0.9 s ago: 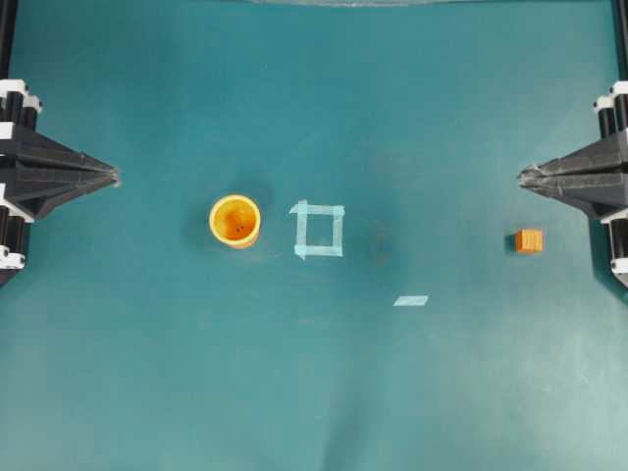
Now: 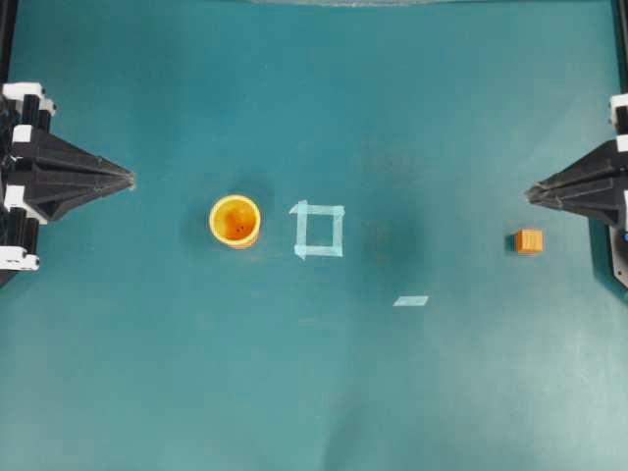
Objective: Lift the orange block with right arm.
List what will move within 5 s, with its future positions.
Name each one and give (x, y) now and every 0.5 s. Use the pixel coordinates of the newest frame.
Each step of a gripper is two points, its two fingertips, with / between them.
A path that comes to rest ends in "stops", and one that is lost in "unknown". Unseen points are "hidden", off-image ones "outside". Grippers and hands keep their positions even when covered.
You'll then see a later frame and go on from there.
orange block: (529, 240) (529, 240) (529, 240) (529, 240) (529, 240) (528, 240) (527, 238) (526, 237) (526, 233) (531, 224) (544, 213)
right gripper: (526, 193)/(528, 199) (539, 192)/(541, 223) (534, 200)/(535, 242) (526, 209)/(527, 251) (525, 214)/(527, 253) (525, 217)/(526, 253) (524, 220)/(525, 252) (523, 223)/(524, 251) (523, 220)/(523, 246) (529, 211)/(529, 238) (543, 199)/(544, 227)

